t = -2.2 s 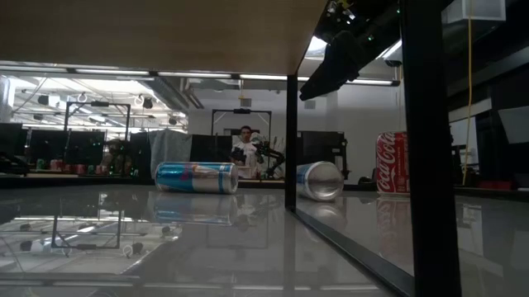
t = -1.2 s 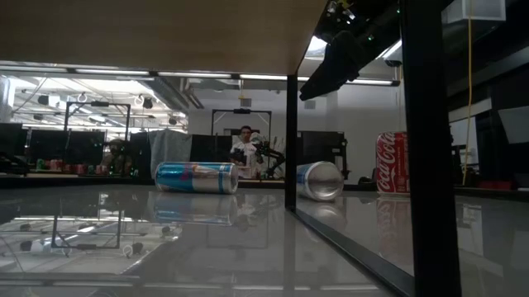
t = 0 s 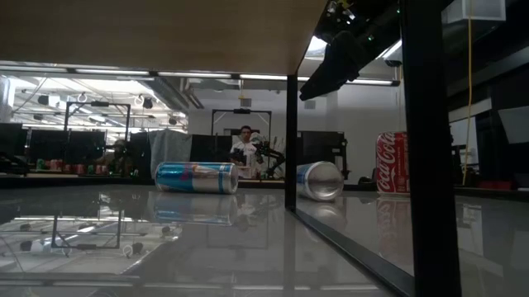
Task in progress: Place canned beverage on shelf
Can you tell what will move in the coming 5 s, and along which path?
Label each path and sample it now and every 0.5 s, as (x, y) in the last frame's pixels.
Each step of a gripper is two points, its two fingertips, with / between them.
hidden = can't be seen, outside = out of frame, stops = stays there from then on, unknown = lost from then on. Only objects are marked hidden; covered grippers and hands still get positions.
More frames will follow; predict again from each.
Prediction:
blue and silver Red Bull can: (316, 181) (316, 181) (316, 181) (316, 181) (316, 181) (316, 181) (316, 181) (316, 181) (319, 181) (322, 181) (294, 159)
right gripper: (301, 92)/(301, 99) (299, 90)/(302, 100) (298, 88)/(306, 105) (299, 91)/(316, 116) (304, 108)/(328, 131) (309, 126)/(339, 146) (292, 142)/(321, 162) (292, 166)/(322, 180) (293, 173)/(326, 185) (294, 177)/(328, 188) (268, 149)/(308, 173)

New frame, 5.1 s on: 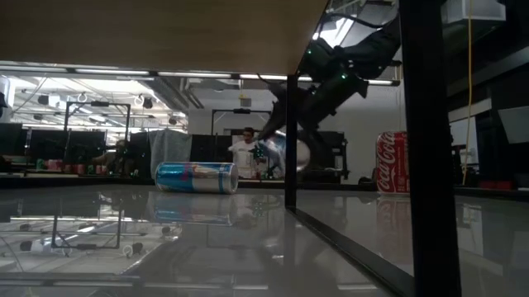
blue and silver Red Bull can: (284, 151) (259, 101) (256, 97) (254, 96) (251, 92) (248, 83) stops
right gripper: (259, 139)/(301, 167) (236, 81)/(260, 103) (234, 77)/(257, 98) (234, 75)/(255, 95) (233, 73)/(252, 89) (232, 68)/(250, 80) stops

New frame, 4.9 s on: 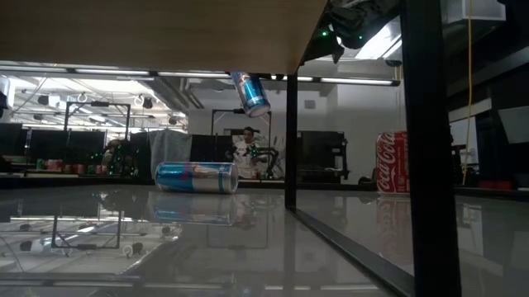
blue and silver Red Bull can: (249, 83) (250, 83) (250, 83) (245, 80) (229, 73) (220, 69) hidden hidden hidden hidden hidden
right gripper: (232, 67)/(250, 77) (232, 67)/(250, 77) (232, 67)/(250, 77) (229, 68)/(249, 78) (216, 61)/(237, 69) (208, 58)/(231, 64) outside outside outside outside outside

